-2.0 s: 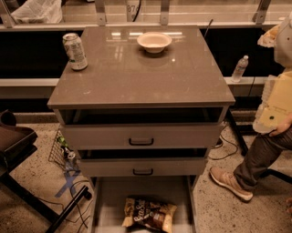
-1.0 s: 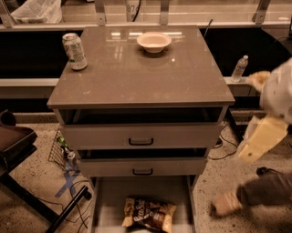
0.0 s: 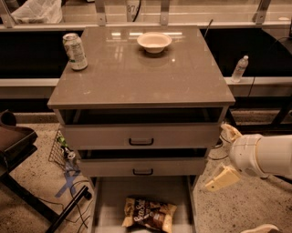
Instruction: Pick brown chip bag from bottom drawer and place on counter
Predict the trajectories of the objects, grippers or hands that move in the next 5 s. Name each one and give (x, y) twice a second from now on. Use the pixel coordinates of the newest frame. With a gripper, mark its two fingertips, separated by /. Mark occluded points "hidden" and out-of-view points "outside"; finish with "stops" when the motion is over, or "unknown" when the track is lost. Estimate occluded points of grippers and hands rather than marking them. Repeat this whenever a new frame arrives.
robot gripper with yellow fingers: (206, 188)/(222, 125) (192, 196)/(209, 137) (178, 205)/(196, 149) (165, 211)/(183, 160) (155, 215)/(174, 169) (153, 217)/(171, 172) (146, 222)/(162, 179) (140, 224)/(154, 185) (135, 228)/(149, 193) (133, 224)/(144, 199) (133, 222)/(142, 203)

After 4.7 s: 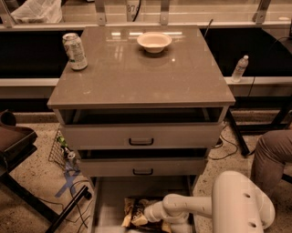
brown chip bag: (148, 215) (149, 215) (149, 215) (149, 215) (150, 215) (151, 216) (156, 217) (160, 217) (163, 212) (169, 199) (178, 174)
robot gripper with yellow fingers: (132, 223)/(143, 202) (133, 221)/(142, 204) (134, 219)/(140, 206) (134, 218)/(140, 208) (135, 218)/(140, 208) (137, 217)/(142, 205) (144, 217)/(149, 204) (149, 217)/(154, 202) (152, 210)/(156, 195) (157, 193)/(162, 178) (164, 164)/(172, 149)

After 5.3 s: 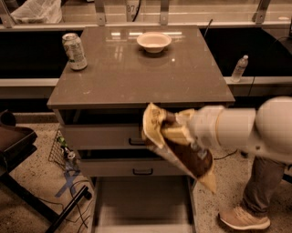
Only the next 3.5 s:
brown chip bag: (178, 146) (175, 133) (175, 103) (178, 77) (168, 62) (160, 57) (160, 51) (147, 64)
robot gripper with yellow fingers: (162, 132)/(172, 116) (158, 118)/(170, 102) (155, 88)/(168, 70) (157, 67)/(167, 48) (149, 57)/(153, 38) (141, 53)/(144, 34) (141, 46)/(144, 27) (139, 56)/(141, 26)

